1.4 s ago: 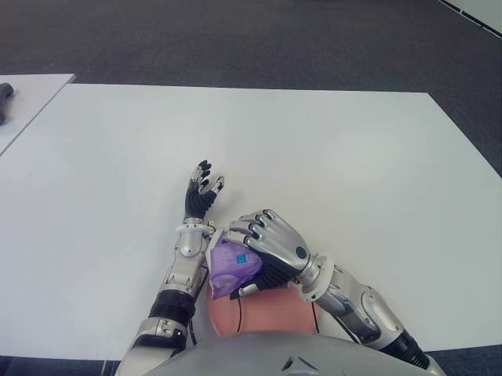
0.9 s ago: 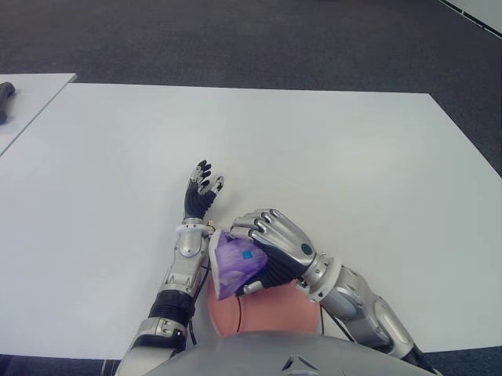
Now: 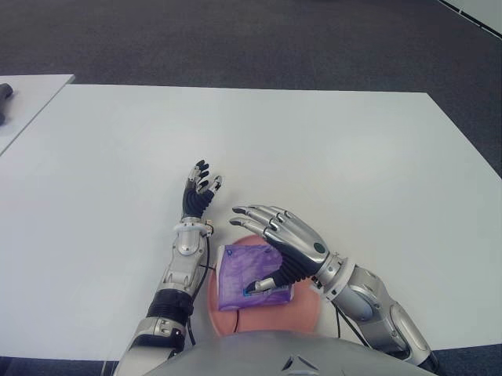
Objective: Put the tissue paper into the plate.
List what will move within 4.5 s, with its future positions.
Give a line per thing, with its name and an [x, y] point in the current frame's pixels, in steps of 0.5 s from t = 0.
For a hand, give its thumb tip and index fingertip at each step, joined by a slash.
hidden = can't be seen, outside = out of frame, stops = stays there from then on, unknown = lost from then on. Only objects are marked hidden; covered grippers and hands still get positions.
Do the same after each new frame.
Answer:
left robot hand: [220, 177]/[203, 161] [219, 177]/[203, 161] [218, 176]/[202, 160] [216, 174]/[200, 159] [214, 174]/[199, 158] [215, 174]/[200, 158] [215, 173]/[200, 158] [214, 172]/[199, 157] [213, 170]/[198, 154] [213, 168]/[197, 153]
right robot hand: [246, 290]/[231, 222] [253, 285]/[238, 217] [268, 245]/[263, 178] [295, 172]/[309, 117] [321, 129]/[353, 93] [318, 132]/[351, 104] [313, 147]/[348, 123] [311, 159]/[344, 136] [308, 171]/[339, 148] [305, 181]/[335, 157]

